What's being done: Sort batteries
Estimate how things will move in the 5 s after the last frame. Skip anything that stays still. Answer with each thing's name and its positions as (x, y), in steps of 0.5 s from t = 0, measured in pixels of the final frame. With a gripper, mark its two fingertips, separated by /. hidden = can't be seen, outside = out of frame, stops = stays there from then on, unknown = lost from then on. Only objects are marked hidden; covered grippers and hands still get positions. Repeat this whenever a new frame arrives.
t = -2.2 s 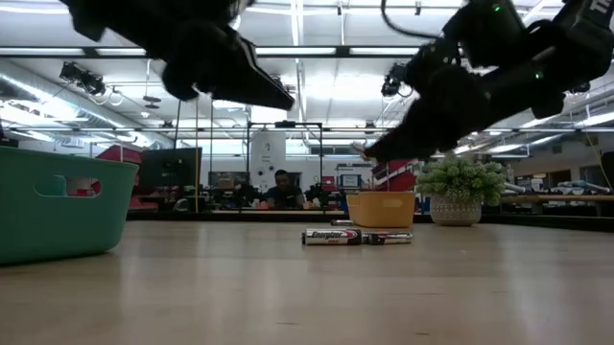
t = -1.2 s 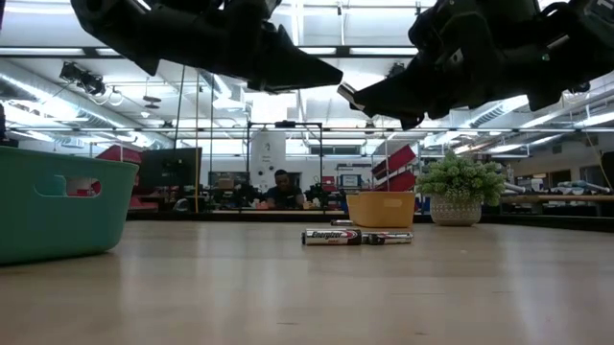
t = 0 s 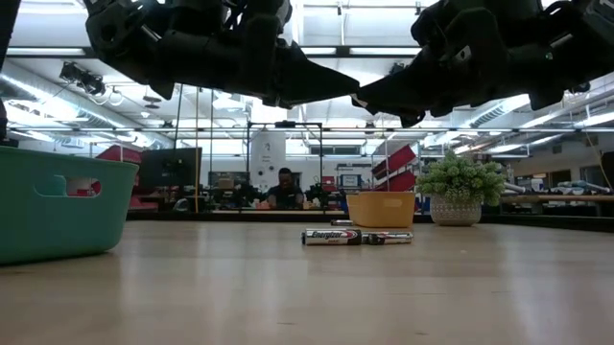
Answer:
silver Energizer battery: (356, 95) (331, 69) (159, 44) (26, 110) (54, 128) hidden hidden hidden hidden hidden hidden
robot's left gripper: (355, 86)/(355, 85) (325, 55)/(325, 55) (168, 31)/(166, 28) (34, 104)/(30, 101) (68, 127)/(53, 115) (73, 116)/(29, 80) (226, 76)/(218, 69) (242, 50)/(232, 43) (252, 85)/(243, 85) (271, 109)/(264, 111) (276, 100)/(271, 101)
robot's right gripper: (356, 96)/(354, 99) (361, 88)/(358, 96) (361, 104)/(360, 110) (358, 115)/(359, 120) (362, 123)/(362, 128) (351, 110)/(352, 113) (412, 136)/(406, 139) (405, 186)/(399, 185) (410, 221)/(405, 218) (423, 233)/(417, 229) (523, 207)/(512, 205)

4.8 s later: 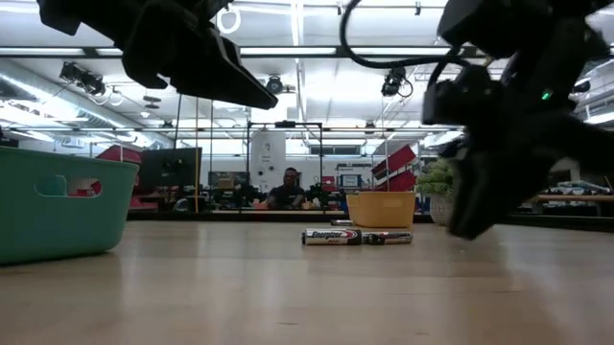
silver Energizer battery: (332, 237) (332, 237) (332, 237) (332, 237) (334, 238) (335, 238) (333, 239) (347, 203) (327, 128) (309, 92) (316, 89)
robot's left gripper: (276, 101)/(271, 102) (276, 100)/(271, 101) (282, 88)/(279, 88) (279, 93)/(279, 96) (281, 87)/(282, 93) (286, 93)/(281, 94) (289, 146)/(284, 154) (297, 158)/(296, 168) (280, 109)/(280, 114) (292, 94)/(289, 92) (285, 72)/(288, 57)
robot's right gripper: (467, 239)/(457, 235) (558, 173)/(548, 174) (420, 161)/(413, 164) (350, 183)/(346, 182) (338, 216)/(334, 211) (327, 252)/(325, 246) (325, 253)/(324, 251) (342, 217)/(340, 216) (321, 124)/(321, 123) (295, 86)/(295, 86) (304, 87)/(305, 86)

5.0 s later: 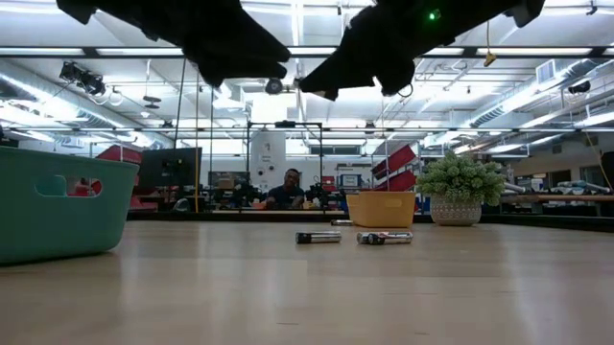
silver Energizer battery: (316, 89) (319, 72) (319, 70) (318, 68) (318, 67) (318, 68) (314, 71) (295, 84) (276, 97) (191, 108) (90, 119)
robot's left gripper: (285, 72)/(288, 57) (301, 61)/(306, 40) (299, 69)/(306, 50) (300, 68)/(308, 50) (307, 62)/(309, 56) (307, 60)/(308, 59) (305, 63)/(306, 62) (295, 78)/(296, 77) (271, 101)/(271, 100) (173, 68)/(172, 67) (22, 98)/(19, 96)
robot's right gripper: (304, 87)/(305, 86) (309, 71)/(310, 69) (306, 63)/(307, 61) (305, 62)/(307, 60) (307, 63)/(308, 61) (306, 64)/(309, 60) (314, 59)/(321, 53) (332, 60)/(341, 51) (352, 64)/(362, 52) (351, 66)/(361, 55) (347, 64)/(357, 54)

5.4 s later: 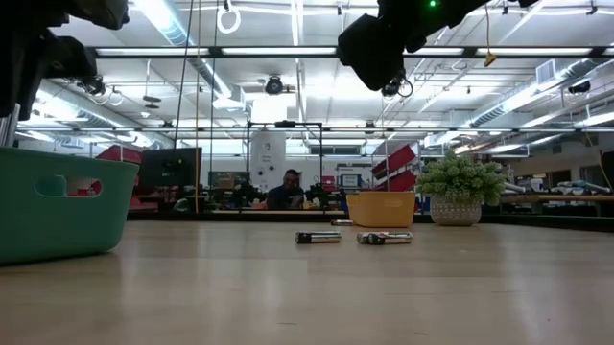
silver and black battery: (318, 237) (318, 237) (318, 237) (318, 237) (318, 237) (318, 237) (318, 237) (310, 221) (272, 144) (248, 95) (248, 95)
robot's left gripper: (19, 117)/(12, 114) (34, 125)/(13, 115) (125, 113)/(113, 111) (202, 72)/(198, 76) (202, 72)/(198, 76) (205, 69)/(202, 72) (207, 68)/(204, 71) (222, 77)/(218, 82) (216, 113)/(209, 117) (247, 82)/(242, 80) (247, 86)/(242, 85)
robot's right gripper: (343, 63)/(353, 53) (325, 32)/(336, 29) (315, 40)/(318, 43) (388, 190)/(379, 189) (396, 242)/(385, 235) (340, 193)/(334, 189) (327, 241)/(323, 234) (321, 246)/(321, 245) (270, 144)/(270, 144) (249, 91)/(250, 92) (249, 92)/(250, 92)

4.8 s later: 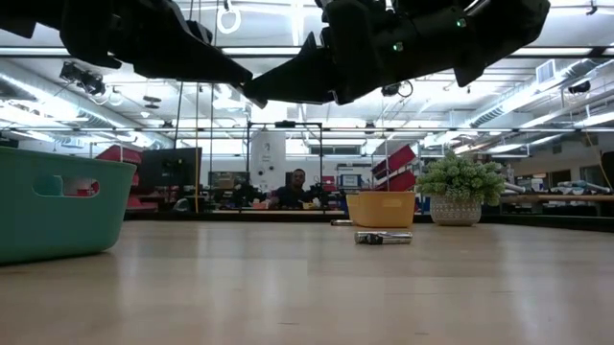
silver and black battery: (248, 92) (248, 96) (195, 69) (116, 27) hidden hidden hidden hidden hidden hidden hidden
robot's left gripper: (250, 77)/(244, 75) (245, 86)/(243, 86) (225, 50)/(225, 50) (13, 29)/(11, 28) outside (4, 183)/outside (28, 179)/(17, 179) (29, 180)/(16, 179) (47, 154)/(17, 149) (147, 86)/(138, 91) (145, 60)/(146, 68)
robot's right gripper: (249, 90)/(249, 90) (249, 91)/(250, 91) (261, 79)/(263, 83) (269, 89)/(271, 93) (322, 29)/(327, 31) (339, 43)/(344, 45) (344, 51)/(348, 53) (346, 56)/(350, 58) (340, 47)/(342, 49) (312, 83)/(312, 83) (313, 161)/(313, 161)

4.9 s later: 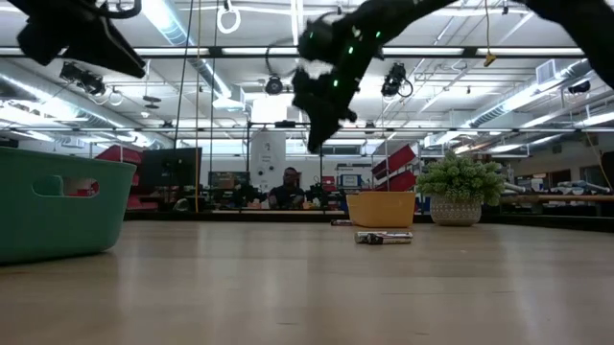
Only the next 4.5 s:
orange plastic basket: (381, 209) (381, 209) (381, 209) (381, 209) (384, 209) (393, 209) stops
robot's left gripper: (143, 67)/(143, 74) (146, 59)/(148, 67) (151, 50)/(153, 58) (153, 49)/(155, 56) (157, 48)/(161, 55) stops
robot's right gripper: (308, 148)/(309, 148) (324, 191)/(324, 191) (329, 204)/(329, 204) (337, 223)/(337, 223) (339, 211)/(339, 211) (349, 212)/(349, 212) (341, 213)/(346, 211) (341, 226)/(347, 224) (339, 228)/(343, 227) (338, 228)/(338, 228)

